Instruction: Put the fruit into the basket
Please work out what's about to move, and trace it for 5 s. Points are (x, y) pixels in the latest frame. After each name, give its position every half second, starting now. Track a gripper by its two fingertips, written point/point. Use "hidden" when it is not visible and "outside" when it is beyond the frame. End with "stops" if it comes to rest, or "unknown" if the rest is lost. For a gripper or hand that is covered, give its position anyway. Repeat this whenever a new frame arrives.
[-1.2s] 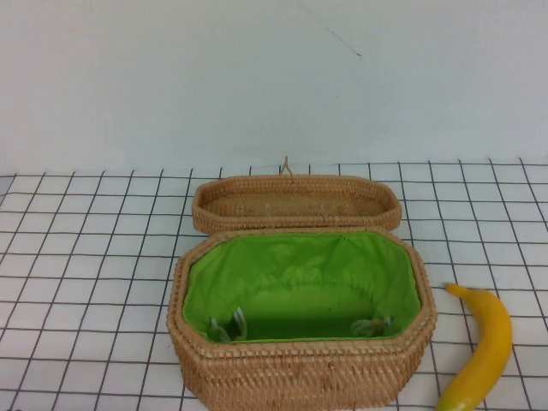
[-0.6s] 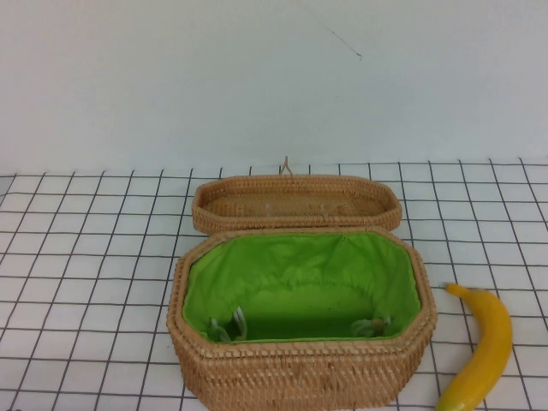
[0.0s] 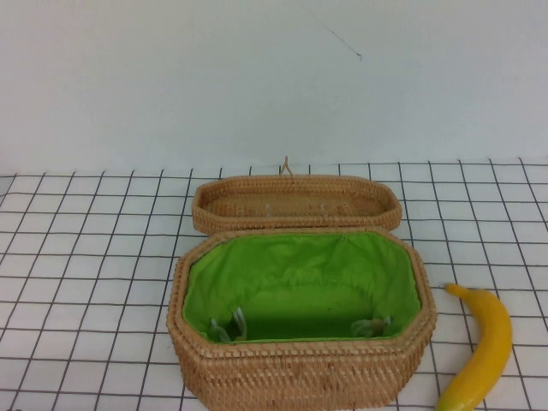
yellow banana: (486, 349) (486, 349) (486, 349) (486, 349) (485, 349) (491, 317) (496, 199) (360, 201) (333, 243) (307, 285) (285, 319)
robot's right gripper: outside outside outside (502, 315)/(539, 321) (473, 329)/(519, 340) (478, 313)/(506, 318) (496, 138)/(525, 129) (315, 202)/(320, 174) (290, 286)/(290, 259) (336, 196)/(337, 190) (515, 113)/(516, 112)

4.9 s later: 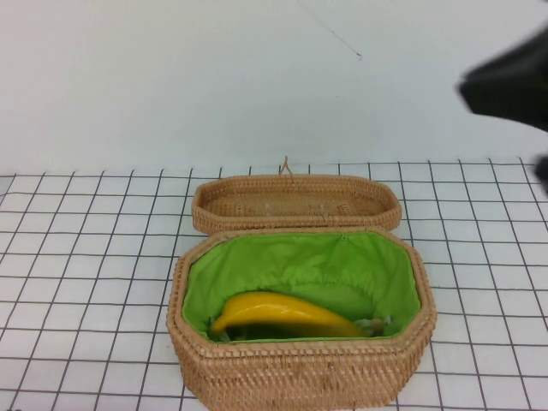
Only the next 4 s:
robot's right gripper: (462, 95)/(463, 93) outside outside outside outside outside outside stops

